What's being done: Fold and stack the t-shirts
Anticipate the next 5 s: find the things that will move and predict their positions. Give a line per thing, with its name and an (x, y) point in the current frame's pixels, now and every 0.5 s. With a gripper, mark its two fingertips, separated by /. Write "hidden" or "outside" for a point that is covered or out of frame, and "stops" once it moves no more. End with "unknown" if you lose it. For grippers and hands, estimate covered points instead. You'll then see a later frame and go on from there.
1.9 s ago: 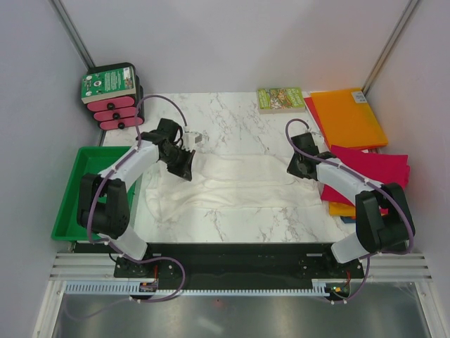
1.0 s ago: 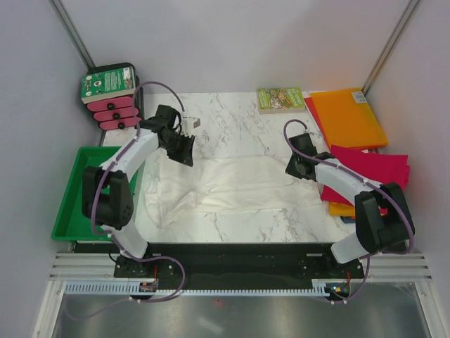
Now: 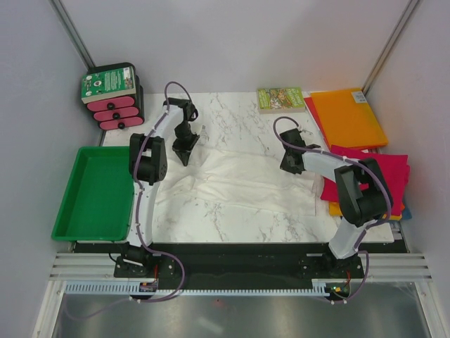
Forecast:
white t-shirt: (236, 180) (237, 180) (229, 183) (225, 180) (229, 173) (237, 164) (240, 159) (240, 159) (237, 162) (224, 173) (217, 181)
robot's left gripper: (187, 166)/(187, 166) (193, 152)/(194, 153) (187, 134)/(189, 135) (178, 147)/(179, 147) (183, 163)/(184, 163) (193, 144)/(195, 145) (184, 123)/(187, 123) (187, 144)/(189, 144) (190, 134)/(192, 134) (193, 136)/(196, 136) (190, 128)/(194, 128)
robot's right gripper: (288, 170)/(288, 170) (267, 189)/(268, 189) (260, 184)/(262, 185) (237, 147)/(238, 147) (237, 160)/(240, 159) (251, 142)/(254, 143) (272, 129)/(276, 130) (260, 180)/(263, 179) (263, 190)/(267, 190) (229, 209)/(234, 207) (223, 193)/(229, 191)

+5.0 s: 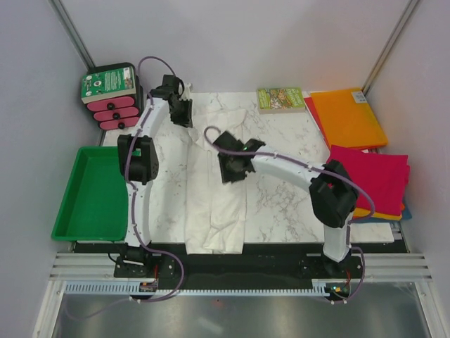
white t-shirt: (217, 182) (217, 182) (217, 182) (221, 156) (221, 156) (221, 156) (223, 156) (228, 157) stops
robot's left gripper: (188, 126)/(192, 126) (198, 143)/(198, 143) (203, 162)/(203, 162) (208, 141)/(208, 141) (194, 147)/(194, 147) (178, 186)/(178, 186) (181, 188)/(181, 188) (181, 189)/(181, 189) (179, 176)/(179, 176) (151, 162)/(156, 162) (160, 169)/(179, 174)
robot's right gripper: (225, 182)/(231, 181) (225, 147)/(225, 147) (230, 151)/(230, 151) (239, 134)/(239, 134) (231, 151)/(234, 151) (232, 202)/(232, 202) (237, 207)/(237, 207) (251, 207)/(253, 207) (244, 185)/(249, 184) (268, 155)/(293, 154) (262, 162)/(291, 161)

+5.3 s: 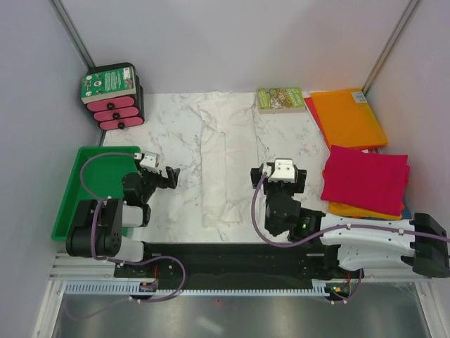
robot's left gripper: (159, 162)/(179, 168) (159, 161)/(178, 167) (154, 160)/(175, 164) (165, 144)/(188, 145) (175, 195)/(196, 186) (191, 217)/(202, 214) (195, 221)/(208, 218) (203, 222)/(207, 222) (207, 224)/(207, 224) stops
robot's right gripper: (263, 163)/(292, 164) (262, 177)/(289, 176) (257, 184)/(283, 182) (251, 186)/(276, 181) (261, 178)/(276, 177) (267, 191)/(280, 192) (264, 196)/(277, 196) (265, 202)/(279, 203) (257, 212)/(274, 213) (256, 219)/(271, 220) (260, 221)/(267, 222)

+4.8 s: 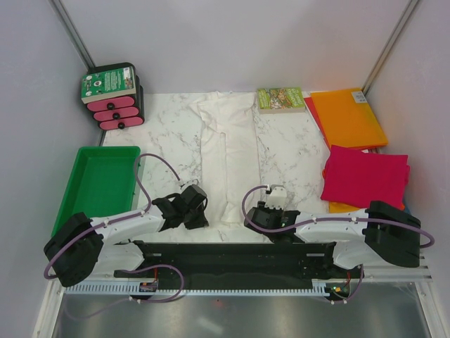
white t-shirt: (229, 157) (229, 157) (229, 157) (229, 164) (229, 162) (229, 151) (230, 148) (230, 146) (230, 144) (230, 144) (229, 151)
robot's left gripper: (207, 224)/(207, 224) (207, 225)/(207, 225) (207, 225)/(207, 225) (200, 226)/(200, 226) (196, 229)/(196, 229) (204, 197)/(204, 197) (202, 160)/(202, 160) (206, 151)/(206, 151) (206, 143)/(210, 142) (202, 155)/(213, 153) (209, 189)/(214, 189)
robot's right gripper: (258, 220)/(268, 221) (260, 222)/(264, 223) (259, 224)/(259, 224) (265, 233)/(265, 233) (264, 234)/(264, 234) (268, 194)/(268, 194) (260, 162)/(260, 162) (258, 152)/(258, 152) (253, 148)/(257, 148) (256, 154)/(256, 154) (250, 179)/(250, 179)

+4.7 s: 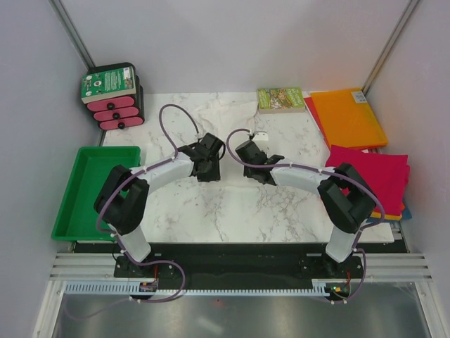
white t-shirt: (230, 144) (229, 155) stops
robot's left gripper: (210, 179)/(217, 179) (206, 201)/(210, 201) (205, 185)/(216, 184) (210, 185)/(215, 184) (210, 182)/(215, 181) (203, 177)/(217, 175) (196, 201)/(211, 199) (192, 207)/(207, 204) (193, 209)/(208, 206) (196, 208)/(209, 205) (202, 204)/(209, 203)
robot's right gripper: (252, 169)/(252, 169) (249, 190)/(249, 190) (246, 175)/(246, 175) (249, 174)/(249, 174) (248, 159)/(248, 159) (245, 141)/(255, 142) (250, 182)/(261, 182) (258, 195)/(267, 196) (261, 204)/(269, 205) stops

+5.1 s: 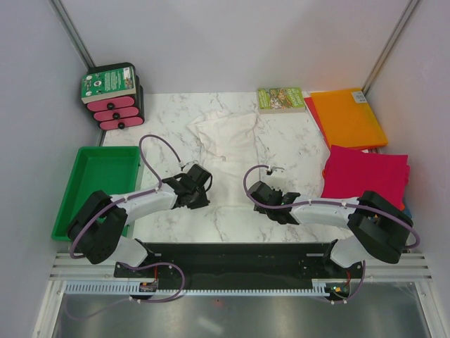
white t-shirt: (229, 158) (227, 164) (226, 169) (227, 185) (228, 175) (229, 167) (228, 162) (228, 157) (229, 154) (229, 168) (228, 180)
robot's left gripper: (203, 205)/(206, 204) (205, 204)/(205, 204) (200, 214)/(200, 214) (197, 230)/(197, 230) (201, 204)/(201, 204) (203, 166)/(203, 166) (202, 147)/(202, 147) (202, 140)/(205, 139) (203, 140)/(211, 138) (213, 178)/(213, 178) (203, 190)/(212, 188)
robot's right gripper: (258, 203)/(266, 204) (259, 205)/(259, 205) (256, 216)/(256, 216) (258, 238)/(258, 238) (257, 203)/(257, 203) (263, 155)/(263, 155) (256, 133)/(256, 133) (253, 125)/(255, 125) (245, 139)/(245, 139) (243, 170)/(243, 170) (244, 183)/(247, 183)

